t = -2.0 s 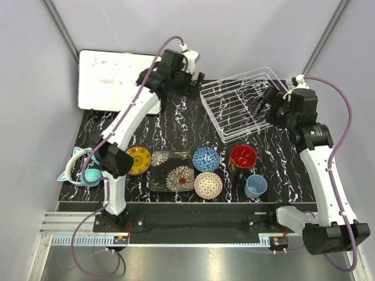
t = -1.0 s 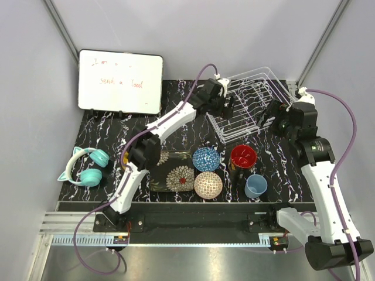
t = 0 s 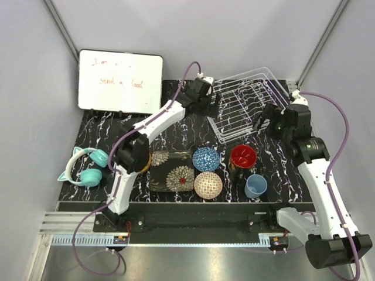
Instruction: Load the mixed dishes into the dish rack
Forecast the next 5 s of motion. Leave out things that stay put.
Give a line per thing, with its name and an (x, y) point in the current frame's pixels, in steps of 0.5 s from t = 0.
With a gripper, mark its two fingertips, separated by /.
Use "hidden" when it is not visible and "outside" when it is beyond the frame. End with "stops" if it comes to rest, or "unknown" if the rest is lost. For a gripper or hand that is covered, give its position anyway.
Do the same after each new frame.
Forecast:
white wire dish rack: (245, 104) (244, 104) (224, 104) (215, 107) (212, 107) (210, 108) (207, 107) stops
robot's left gripper: (199, 111)/(217, 114) (196, 116)/(212, 118) (173, 114)/(186, 114) (165, 118)/(176, 119) (164, 116)/(174, 118) (166, 106)/(176, 108) (166, 106)/(175, 109) (164, 106)/(175, 109) (152, 92)/(169, 95) (132, 118)/(149, 123) (127, 123)/(144, 127)
robot's right gripper: (253, 121)/(272, 129) (253, 118)/(272, 126) (256, 116)/(276, 125) (252, 107)/(271, 114) (249, 117)/(260, 121) (245, 127)/(256, 131) (239, 126)/(250, 131) (233, 125)/(252, 131) (237, 118)/(255, 126) (216, 135)/(233, 137) (207, 149)/(223, 150)

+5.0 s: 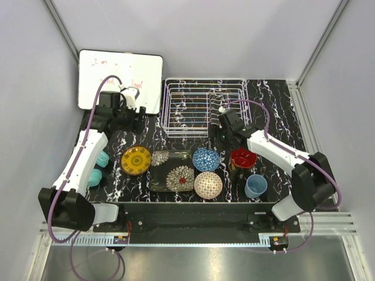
blue patterned bowl: (206, 159) (206, 159) (207, 155) (207, 149) (214, 105) hidden (239, 97) (236, 99) (234, 101) (234, 102) hidden
robot's left gripper: (127, 123)/(144, 127) (125, 124)/(142, 128) (123, 124)/(140, 128) (122, 125)/(139, 129) (124, 124)/(140, 128) (122, 123)/(139, 127) (121, 124)/(138, 129) (119, 125)/(136, 129) stops
robot's right gripper: (207, 149)/(223, 150) (206, 162)/(219, 162) (214, 162)/(215, 162) (220, 150)/(220, 150) (232, 99)/(232, 99) (248, 93)/(248, 93) (248, 94)/(248, 94) (244, 95)/(244, 95) (232, 101)/(241, 96) (219, 94)/(234, 88) (217, 157)/(234, 154)

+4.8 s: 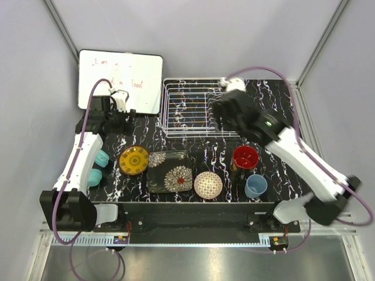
beige patterned bowl: (208, 185) (208, 185) (208, 185) (208, 185) (207, 185) (204, 169) hidden hidden hidden hidden hidden
robot's right gripper: (215, 123)/(234, 119) (215, 176)/(230, 173) (213, 186)/(228, 184) (209, 186)/(223, 184) (214, 187)/(219, 187) (217, 185)/(217, 185) (229, 114)/(230, 114) (244, 111)/(244, 111) (249, 111)/(249, 111) (245, 116)/(245, 116) (238, 121)/(247, 115)

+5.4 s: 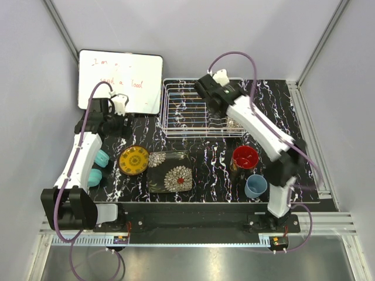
black floral square plate: (170, 172) (170, 172) (170, 172) (171, 172) (171, 171) (173, 171) (173, 168) (175, 166) (183, 158) (196, 122) (204, 78)
robot's left gripper: (116, 129)/(132, 133) (121, 152)/(134, 162) (128, 169)/(137, 182) (134, 167)/(142, 180) (140, 165)/(147, 178) (143, 163)/(149, 177) (147, 163)/(153, 177) (150, 162)/(156, 176) (149, 138)/(159, 150) (138, 124)/(152, 129) (151, 109)/(164, 110)
robot's right gripper: (225, 113)/(241, 109) (203, 161)/(217, 157) (188, 167)/(200, 165) (187, 178)/(198, 177) (184, 177)/(192, 176) (187, 176)/(194, 175) (185, 171)/(192, 170) (185, 167)/(186, 167) (192, 169)/(194, 168) (212, 118)/(214, 117) (214, 79)/(215, 77)

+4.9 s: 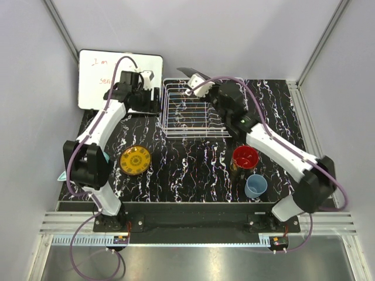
beige patterned bowl: hidden (236, 119) (234, 120) (233, 121) (233, 122) (232, 124) stops
black floral square plate: (202, 80) (210, 72) (214, 83) (215, 87) (211, 84) (213, 87) (216, 92) (217, 95) (217, 97) stops
robot's left gripper: (148, 109)/(161, 111) (158, 118)/(170, 120) (158, 125)/(166, 128) (158, 125)/(165, 128) (158, 125)/(164, 128) (157, 126)/(163, 129) (157, 127)/(163, 130) (157, 127)/(163, 131) (157, 127)/(164, 132) (154, 125)/(165, 132) (141, 115)/(157, 127)
robot's right gripper: (214, 80)/(215, 79) (219, 69)/(220, 67) (220, 79)/(221, 78) (218, 87)/(219, 86) (213, 77)/(213, 75) (218, 80)/(218, 78) (222, 89)/(222, 87) (222, 91)/(222, 89) (216, 97)/(219, 82) (214, 97)/(219, 78) (215, 95)/(232, 80)

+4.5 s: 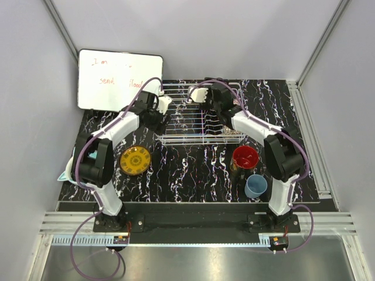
yellow round plate: (135, 160) (135, 160) (135, 160) (135, 160) (141, 164) (147, 168) (151, 168) (153, 163) (155, 155) (176, 123) (197, 109)
robot's left gripper: (154, 125)/(165, 132) (141, 115)/(157, 127) (116, 158)/(131, 169) (118, 154)/(133, 161) (124, 153)/(136, 160) (137, 161)/(139, 162) (141, 161)/(141, 161) (142, 151)/(142, 151) (145, 141)/(145, 141) (164, 111)/(164, 111) (193, 94)/(193, 94)
robot's right gripper: (214, 97)/(219, 79) (215, 95)/(232, 80) (192, 135)/(211, 125) (204, 149)/(223, 143) (205, 154)/(223, 149) (200, 157)/(217, 152) (190, 175)/(204, 167) (172, 171)/(182, 161) (175, 147)/(186, 134) (214, 123)/(231, 114) (233, 130)/(251, 125)

